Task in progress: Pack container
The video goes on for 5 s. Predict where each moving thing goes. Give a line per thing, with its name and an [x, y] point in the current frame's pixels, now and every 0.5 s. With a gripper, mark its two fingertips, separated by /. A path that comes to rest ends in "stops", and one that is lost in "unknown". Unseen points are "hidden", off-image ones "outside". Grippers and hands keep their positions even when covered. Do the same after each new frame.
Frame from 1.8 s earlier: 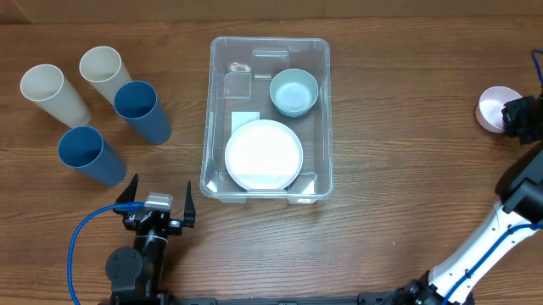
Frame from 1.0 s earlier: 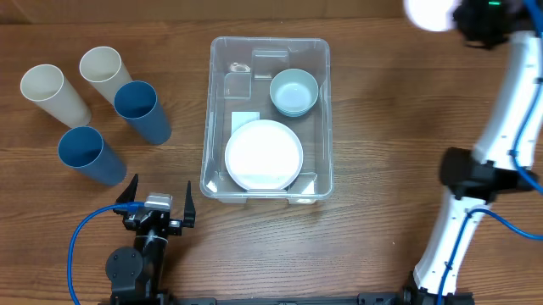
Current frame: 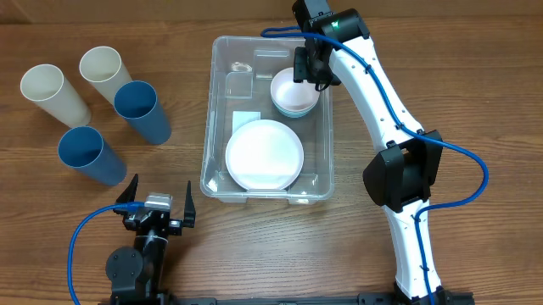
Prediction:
blue cup: [143, 112] [143, 112] [143, 112] [143, 112] [143, 112] [143, 112] [143, 112] [157, 94] hidden hidden hidden
robot's left gripper: [137, 183]/[186, 186] [137, 183]/[186, 186] [137, 183]/[186, 186] [162, 178]/[209, 192] [158, 150]/[204, 151] [142, 117]/[184, 107] [135, 111]/[167, 103] [165, 99]/[165, 99] [182, 51]/[182, 51] [242, 55]/[242, 55] [248, 62]/[249, 62]
robot's right gripper: [303, 77]/[325, 78] [301, 39]/[329, 46] [496, 5]/[524, 44] [502, 5]/[528, 45] stops

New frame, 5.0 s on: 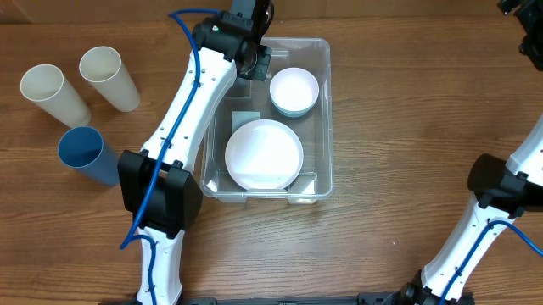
robot's left gripper: [248, 62]/[249, 62] [246, 68]/[257, 69] [230, 54]/[265, 55] [234, 33]/[254, 33] [290, 49]/[290, 49] [275, 70]/[275, 70] [250, 65]/[250, 65] [261, 59]/[267, 61] [175, 66]/[231, 70] [92, 140]/[145, 127] [92, 165]/[131, 141]

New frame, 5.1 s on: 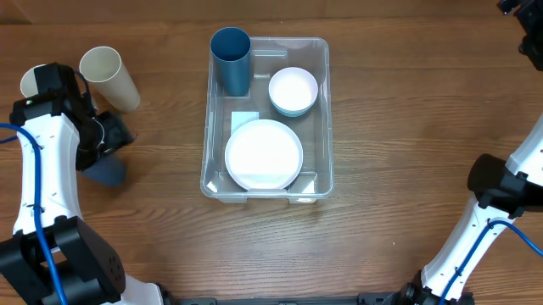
blue cup: [92, 156] [111, 141] [176, 4] hidden hidden [231, 53] [231, 53] [231, 53] [231, 53] hidden hidden
cream cup: [109, 79] [109, 79] hidden [109, 79] [109, 79] [109, 79] [109, 79] [109, 79] [111, 79] [217, 33] hidden
robot's left gripper: [100, 158]/[125, 142] [125, 138]/[125, 138] [180, 28]/[180, 28] [235, 29]/[235, 29] [236, 42]/[236, 42] [224, 37]/[252, 42] [143, 55]/[182, 47] [102, 67]/[141, 58] [133, 86]/[133, 86] [211, 33]/[211, 33] [258, 85]/[258, 85]

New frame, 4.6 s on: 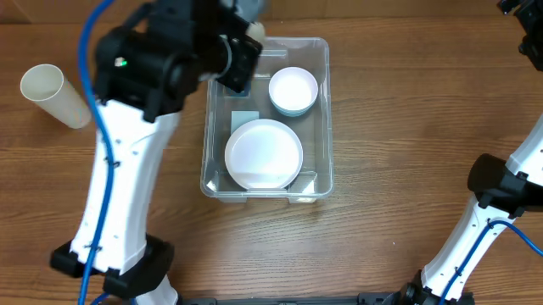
cream cup: [243, 21] hidden hidden hidden [237, 91] stops
cream cup: [55, 96] [55, 96] [55, 96] [55, 96] [55, 96] [55, 96] [68, 92] [133, 71] [198, 50] [247, 40] [238, 69]
robot's left gripper: [246, 49]/[246, 49] [258, 86]/[258, 87] [249, 104]/[249, 104] [240, 101]/[250, 111] [229, 65]/[249, 82] [171, 41]/[205, 41] [44, 82]/[84, 62] [72, 97]/[72, 96] [133, 13]/[134, 13] [251, 55]/[251, 55] [247, 78]/[248, 79]

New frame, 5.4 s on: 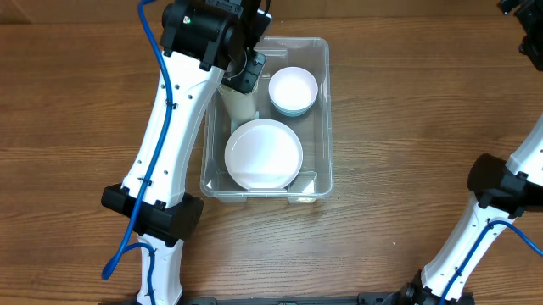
robot's left gripper: [229, 71]/[247, 78] [168, 64]/[233, 80] [158, 53]/[225, 71] [127, 133]/[185, 137] [140, 177]/[190, 179] [142, 183]/[190, 184] stops
robot's right gripper: [501, 5]/[527, 45] [501, 5]/[527, 45] [501, 5]/[527, 45] [501, 5]/[527, 45] [501, 5]/[527, 45] [501, 5]/[527, 45] outside/[484, 30] [459, 37]/[515, 46] [401, 134]/[453, 118] [387, 166]/[430, 160] [387, 170]/[428, 171]

